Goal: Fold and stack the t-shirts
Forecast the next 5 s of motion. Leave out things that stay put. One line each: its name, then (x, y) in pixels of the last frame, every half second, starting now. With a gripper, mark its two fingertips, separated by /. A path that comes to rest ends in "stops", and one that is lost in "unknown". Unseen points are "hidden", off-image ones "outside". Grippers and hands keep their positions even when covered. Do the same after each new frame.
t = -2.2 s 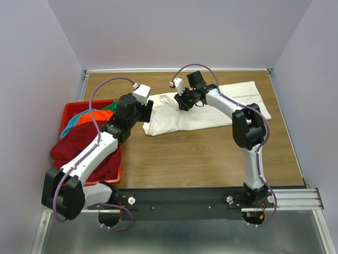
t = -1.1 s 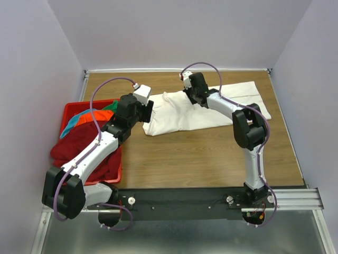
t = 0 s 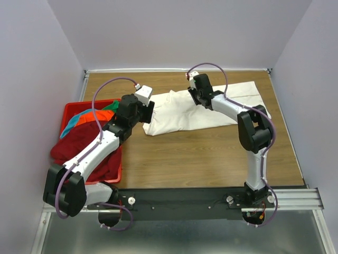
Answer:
white t-shirt: (204, 108) (204, 108) (204, 108) (202, 108) (194, 108) (193, 108) (199, 117) (203, 124) stops
robot's left gripper: (142, 107)/(152, 111) (150, 124)/(157, 124) (150, 138)/(156, 135) (147, 130)/(147, 130) (137, 115)/(137, 115) (136, 113)/(136, 113) (138, 114)/(138, 114) (135, 103)/(144, 101) (152, 89)/(157, 88) (155, 98)/(157, 98) (161, 92)/(163, 91)
robot's right gripper: (196, 99)/(201, 96) (205, 111)/(214, 97) (210, 130)/(217, 117) (216, 134)/(222, 119) (233, 136)/(235, 122) (238, 128)/(238, 128) (245, 148)/(245, 148) (234, 132)/(238, 122) (222, 121)/(228, 116) (225, 118)/(231, 113) (226, 119)/(232, 114)

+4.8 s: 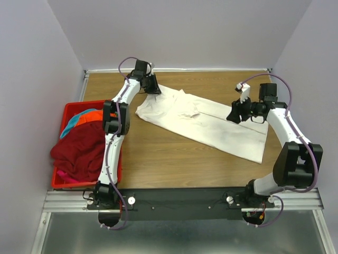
white t-shirt: (202, 123) (202, 122) (202, 122) (204, 121) (227, 121) (232, 121) (232, 121) (232, 121) (232, 121) (213, 129) (196, 136)
robot's left gripper: (159, 93)/(160, 92) (160, 80)/(164, 78) (125, 72)/(140, 76) (121, 93)/(135, 97) (128, 104)/(140, 107) (123, 102)/(138, 107) (122, 108)/(137, 112) stops
robot's right gripper: (227, 118)/(233, 114) (221, 107)/(227, 104) (211, 103)/(218, 101) (209, 102)/(209, 102) (237, 102)/(239, 103) (243, 101)/(252, 97) (217, 138)/(225, 124) (216, 144)/(224, 131) (221, 139)/(223, 135) (209, 137)/(209, 137) (168, 142)/(170, 138)

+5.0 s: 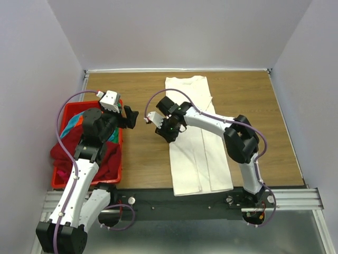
white t-shirt: (196, 136) (196, 136) (196, 136) (196, 136) (196, 136) (196, 136) (196, 134) (194, 124) stops
robot's left gripper: (122, 107)/(138, 111) (146, 114)/(156, 121) (178, 147)/(186, 157) (165, 147)/(176, 150) (163, 114)/(168, 114) (161, 114)/(166, 113) (168, 110)/(170, 110) (168, 99)/(168, 99) (157, 96)/(163, 94) (154, 73)/(168, 85) (183, 142)/(184, 162)
robot's right gripper: (168, 142)/(170, 138) (202, 147)/(205, 131) (218, 180)/(213, 163) (219, 154)/(226, 139) (217, 122)/(226, 119) (212, 115)/(219, 115) (213, 113)/(214, 113) (211, 103)/(211, 103) (212, 104)/(218, 104) (218, 131)/(223, 116) (224, 171)/(220, 154)

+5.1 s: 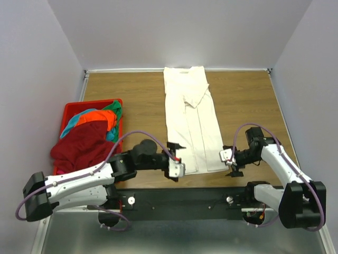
white t-shirt: (193, 122) (193, 122) (193, 122) (193, 122) (193, 122) (192, 120) (189, 112) (190, 104) (189, 99) stops
robot's left gripper: (186, 149)/(186, 168) (187, 165)/(183, 181) (187, 167)/(185, 175) (186, 166)/(185, 172) (186, 167)/(185, 171) (184, 168)/(184, 168) (181, 156)/(181, 156) (178, 114)/(178, 114) (176, 96)/(176, 96) (176, 94)/(176, 94) (153, 58)/(165, 71)
robot's right gripper: (225, 174)/(221, 157) (225, 174)/(220, 158) (222, 168)/(218, 156) (221, 168)/(218, 154) (220, 171)/(216, 160) (219, 165)/(218, 165) (216, 151)/(216, 151) (209, 119)/(209, 119) (206, 99)/(206, 99) (205, 97)/(205, 97) (205, 86)/(215, 80)

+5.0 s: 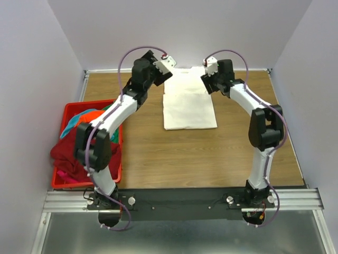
white t-shirt: (189, 98) (189, 98) (188, 98) (188, 98) (188, 99) (192, 110) (201, 124) (204, 115) (203, 111) stops
robot's left gripper: (149, 58)/(161, 71) (170, 117)/(170, 131) (172, 122)/(171, 134) (171, 121)/(171, 127) (173, 124)/(173, 124) (179, 145)/(179, 145) (183, 150)/(183, 150) (185, 108)/(185, 108) (186, 94)/(186, 94) (175, 66)/(184, 78) (146, 83)/(160, 92)
robot's right gripper: (206, 89)/(215, 82) (207, 128)/(208, 115) (207, 133)/(207, 121) (207, 127)/(207, 119) (206, 123)/(206, 123) (215, 141)/(215, 141) (223, 147)/(223, 147) (226, 111)/(226, 111) (222, 98)/(222, 98) (220, 95)/(234, 89) (216, 105)/(228, 107)

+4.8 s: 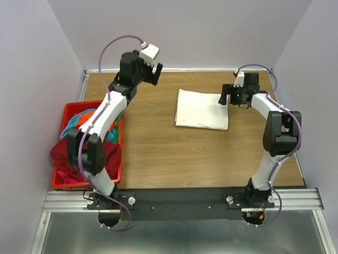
white t-shirt: (202, 110) (202, 110) (205, 108) (215, 101) (225, 94) (225, 94) (225, 94) (225, 94) (225, 94) (225, 94) (215, 95)
robot's left gripper: (146, 66)/(160, 74) (136, 96)/(152, 105) (131, 94)/(148, 103) (132, 93)/(149, 102) (134, 94)/(150, 103) (146, 97)/(160, 106) (171, 88)/(181, 91) (194, 94)/(204, 94) (197, 102)/(206, 100) (204, 105)/(208, 104) (198, 102)/(198, 102)
robot's right gripper: (219, 102)/(232, 101) (215, 107)/(226, 109) (223, 105)/(223, 105) (240, 92)/(240, 92) (241, 92)/(241, 92) (239, 92)/(239, 92) (240, 93)/(254, 93) (238, 100)/(252, 98) (235, 108)/(249, 106) (236, 106)/(251, 104) (239, 106)/(253, 104)

